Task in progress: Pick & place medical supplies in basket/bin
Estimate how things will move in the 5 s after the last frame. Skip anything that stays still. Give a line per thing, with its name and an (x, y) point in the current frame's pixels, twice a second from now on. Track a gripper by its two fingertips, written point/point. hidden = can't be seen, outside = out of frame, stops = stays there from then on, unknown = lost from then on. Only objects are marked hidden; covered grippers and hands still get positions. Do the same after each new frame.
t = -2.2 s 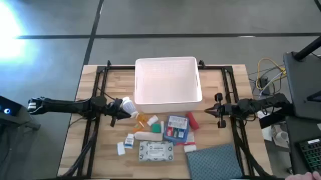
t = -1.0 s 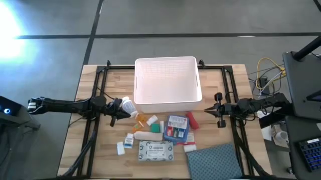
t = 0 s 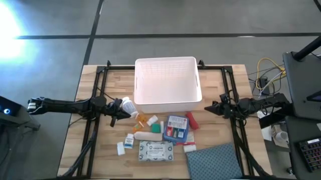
red bandage roll: (193, 120) (193, 120) (193, 120) (193, 120) (193, 120) (193, 120) (193, 120) (193, 120) (193, 119) (186, 91) (180, 90)
robot's right gripper: (204, 108)/(204, 108) (202, 106)/(202, 106) (200, 127)/(200, 127) (207, 127)/(207, 127) (203, 125)/(204, 124) (197, 127)/(201, 122) (192, 128)/(197, 121) (190, 126)/(195, 121) (194, 122)/(195, 121) (185, 99)/(187, 98) (171, 78)/(175, 75)

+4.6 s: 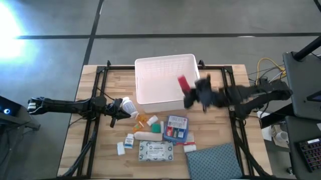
red bandage roll: (185, 85) (178, 92) (172, 98) (179, 93) stops
large white medicine bottle: (129, 107) (129, 107) (129, 107) (129, 107) (129, 107) (129, 107) (129, 107) (129, 108) (129, 109) (121, 110) (117, 107)
robot's left gripper: (131, 117)/(131, 117) (131, 117)/(131, 117) (132, 115)/(132, 115) (121, 95)/(121, 95) (121, 104)/(121, 104) (122, 111)/(123, 111) (120, 111)/(128, 108) (123, 109)/(130, 105) (124, 111)/(130, 106) (116, 112)/(123, 108) (111, 114)/(119, 110)
robot's right gripper: (182, 89)/(184, 88) (170, 76)/(175, 72) (175, 74)/(182, 67) (180, 77)/(186, 70) (191, 82)/(198, 74) (197, 78)/(205, 69) (204, 72)/(213, 64) (213, 65)/(224, 58) (212, 69)/(223, 63) (209, 73)/(220, 67) (210, 74)/(220, 67)

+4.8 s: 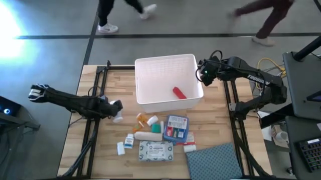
large white medicine bottle: (116, 111) (120, 101) (124, 91) (130, 84) (139, 82) (149, 79) (151, 84) (151, 90) (151, 96) stops
robot's left gripper: (112, 113)/(120, 109) (109, 116)/(119, 114) (121, 106)/(128, 105) (135, 73)/(143, 76) (162, 76)/(167, 81) (156, 75)/(162, 82) (140, 87)/(145, 97) (123, 113)/(129, 122) (131, 117)/(137, 126) (136, 121)/(143, 129) (133, 124)/(139, 131)
robot's right gripper: (210, 74)/(220, 67) (210, 74)/(220, 67) (211, 74)/(220, 67) (207, 72)/(216, 66) (207, 73)/(217, 67) (206, 75)/(215, 68) (203, 80)/(212, 73) (204, 86)/(212, 78) (207, 93)/(216, 86) stops

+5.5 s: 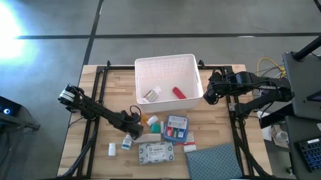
orange pill bottle: hidden (133, 113) (120, 78) (157, 83) (174, 97) hidden hidden hidden hidden hidden hidden
small white bottle: (112, 150) (105, 150) (103, 150) (109, 150) (113, 149) (115, 149) (112, 149) (108, 150) (104, 151) (107, 153) (108, 153)
robot's left gripper: (131, 123)/(135, 128) (129, 121)/(131, 125) (130, 80)/(133, 84) (156, 74)/(159, 78) (144, 75)/(149, 85) (120, 97)/(130, 102) (103, 134)/(114, 136) (101, 148)/(112, 149) (103, 149)/(113, 150) (103, 151)/(114, 153) (105, 152)/(113, 153)
robot's right gripper: (208, 91)/(216, 83) (208, 90)/(216, 83) (207, 90)/(216, 83) (202, 89)/(211, 83) (199, 85)/(209, 79) (204, 70)/(215, 66) (200, 62)/(211, 56) (199, 62)/(210, 56) (201, 60)/(212, 55) (201, 60)/(212, 55) (198, 62)/(208, 56)

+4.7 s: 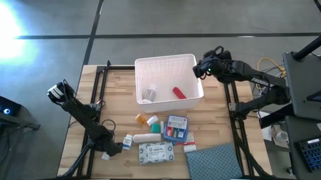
small white bottle: (107, 154) (109, 153) hidden (126, 100) (140, 78) (150, 95) hidden hidden hidden hidden hidden
robot's left gripper: (103, 152)/(114, 154) (107, 151)/(113, 152) (115, 136)/(120, 137) (127, 102)/(132, 104) (144, 73)/(146, 77) (147, 76)/(153, 80) (116, 100)/(124, 106) (131, 115)/(133, 125) (137, 112)/(136, 122) (142, 117)/(140, 126) (141, 120)/(140, 128)
robot's right gripper: (200, 61)/(211, 55) (196, 63)/(206, 57) (193, 57)/(204, 51) (190, 59)/(200, 52) (190, 58)/(199, 50) (188, 60)/(198, 52) (188, 63)/(197, 56) (186, 63)/(195, 55) stops

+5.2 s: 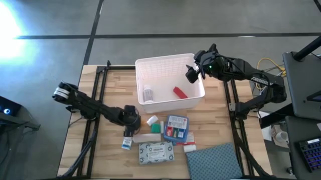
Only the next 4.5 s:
orange pill bottle: (141, 121) (141, 115) (144, 114) (144, 114) (143, 115) (144, 117) stops
robot's left gripper: (135, 119)/(135, 126) (132, 118)/(132, 123) (138, 110)/(138, 116) (141, 106)/(139, 113) (141, 109)/(139, 116) (140, 112)/(139, 118) (140, 115)/(139, 121) (138, 112)/(138, 119) (144, 115)/(142, 122) (143, 116)/(142, 122)

